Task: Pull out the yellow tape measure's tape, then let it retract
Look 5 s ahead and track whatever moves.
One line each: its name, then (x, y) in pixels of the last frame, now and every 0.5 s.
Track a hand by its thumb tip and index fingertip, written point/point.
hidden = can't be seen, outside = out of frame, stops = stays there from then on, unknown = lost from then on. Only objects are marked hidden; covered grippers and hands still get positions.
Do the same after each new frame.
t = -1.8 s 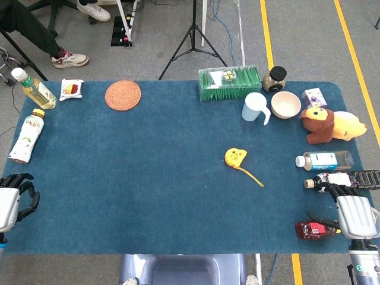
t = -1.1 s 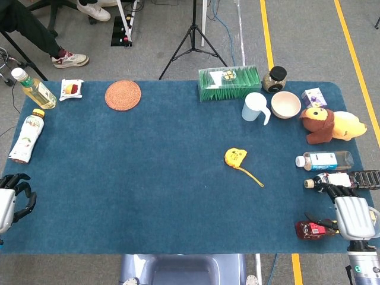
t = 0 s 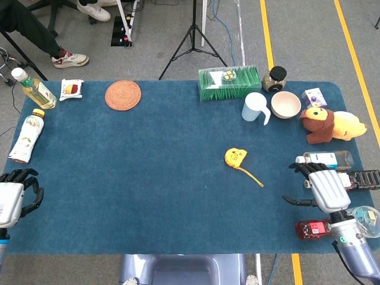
yellow tape measure: (235, 157) (235, 157) (235, 157) (235, 157) (235, 157) (235, 158) (233, 163) (231, 171) stops
left robot hand: (42, 189)/(37, 192) (45, 187)/(40, 191) (46, 188)/(41, 191) (44, 189)/(39, 193) (40, 192)/(36, 195) (36, 194)/(31, 197) (36, 194)/(31, 197) stops
right robot hand: (283, 197)/(289, 167) (260, 188)/(264, 157) (242, 175)/(246, 147) (232, 164)/(236, 140) (226, 163)/(230, 140) (220, 166)/(225, 144) (216, 176)/(219, 153) (211, 190)/(212, 164) (218, 186)/(219, 159) (231, 182)/(235, 158) (228, 184)/(231, 160)

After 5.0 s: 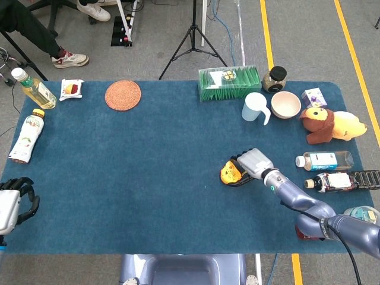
yellow tape measure: (230, 173) (228, 176) (226, 182) (227, 181) (226, 182) (225, 183) (224, 184) (224, 185) (227, 183) (234, 180) (236, 180)
left robot hand: (37, 197)/(33, 200) (33, 197)/(28, 201) (34, 198)/(30, 201) (38, 186)/(33, 190) (42, 183)/(37, 186) (36, 185)/(31, 189) (31, 188)/(26, 191) stops
right robot hand: (228, 184)/(231, 160) (219, 191)/(220, 166) (216, 195)/(217, 169) (227, 196)/(224, 167) (229, 197)/(222, 169) (229, 196)/(221, 169) (227, 196)/(220, 171) (225, 197)/(218, 171) (228, 195)/(223, 170) (235, 192)/(230, 166) (237, 191)/(231, 166)

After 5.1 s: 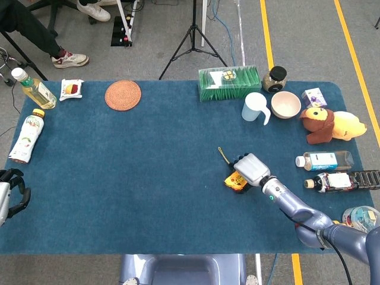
yellow tape measure: (236, 180) (238, 180) (239, 180) (239, 180) (239, 180) (239, 179) (237, 178) (231, 181) (224, 183) (226, 180) (225, 178)
left robot hand: (28, 189)/(23, 192) (31, 188)/(26, 192) (31, 188)/(26, 191) (30, 188)/(25, 192) (28, 189)/(23, 192) (28, 189)/(23, 192) (30, 188)/(25, 192) (45, 187)/(40, 190) (88, 179)/(83, 181) (125, 186)/(123, 170) (155, 191)/(155, 163)
right robot hand: (237, 192)/(230, 166) (245, 193)/(240, 166) (247, 192)/(241, 164) (240, 192)/(235, 164) (236, 191)/(233, 166) (237, 191)/(236, 166) (235, 190)/(234, 165) (229, 193)/(227, 168) (223, 196)/(221, 169) (224, 193)/(223, 166) (223, 191)/(222, 164)

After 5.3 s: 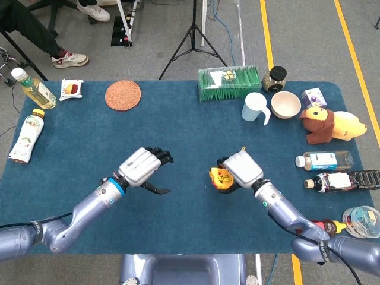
yellow tape measure: (221, 178) (222, 177) (218, 179) (214, 182) (211, 182) stops
left robot hand: (170, 191)/(172, 162) (173, 187)/(182, 160) (179, 187)/(184, 166) (179, 183)/(186, 166) (183, 184)/(191, 169) (185, 182)/(193, 167) (189, 182)/(196, 167) (191, 184)/(199, 170) (193, 184)/(199, 171) (194, 181)/(197, 172) (196, 177)/(196, 173)
right robot hand: (218, 191)/(218, 164) (219, 190)/(219, 163) (215, 193)/(215, 165) (211, 196)/(210, 168) (210, 196)/(208, 168) stops

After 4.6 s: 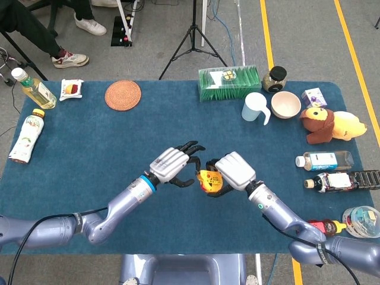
yellow tape measure: (210, 180) (210, 182) (211, 182) (215, 181) (220, 181) (226, 180) (233, 180) (238, 180) (241, 180) (239, 179) (229, 180)
left robot hand: (194, 180)/(198, 172) (196, 176)/(196, 173) (195, 176)/(195, 173) (189, 175)/(188, 172) (178, 174)/(177, 171) (160, 171)/(159, 168) (140, 171)/(140, 168) (127, 170)/(126, 167) (123, 171)/(121, 168) (129, 172)/(128, 169) (148, 173)/(147, 171)
right robot hand: (208, 194)/(207, 166) (207, 195)/(207, 167) (208, 196)/(208, 167) (213, 195)/(212, 167) (218, 194)/(217, 166) (224, 194)/(223, 166) (230, 193)/(229, 166) (235, 193)/(234, 165) (238, 193)/(237, 165) (235, 192)/(235, 165) (226, 193)/(224, 166)

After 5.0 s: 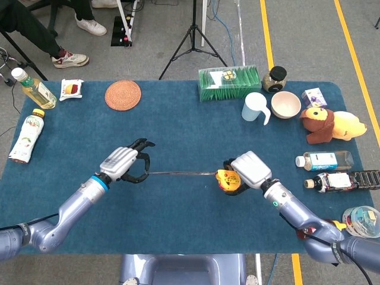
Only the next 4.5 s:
yellow tape measure: (229, 180) (223, 179) (227, 178) (232, 174) stops
left robot hand: (148, 173)/(147, 171) (168, 176)/(166, 173) (168, 179)/(179, 145) (141, 175)/(151, 141) (122, 175)/(132, 140) (115, 176)/(124, 143) (95, 174)/(96, 158) (66, 182)/(62, 173) (39, 193)/(33, 188) (33, 204)/(27, 199)
right robot hand: (226, 193)/(224, 166) (221, 192)/(220, 165) (224, 191)/(224, 163) (229, 187)/(229, 161) (233, 185)/(233, 160) (235, 182)/(232, 155) (250, 167)/(258, 152) (282, 172)/(294, 164) (312, 184)/(325, 180) (322, 197)/(337, 192)

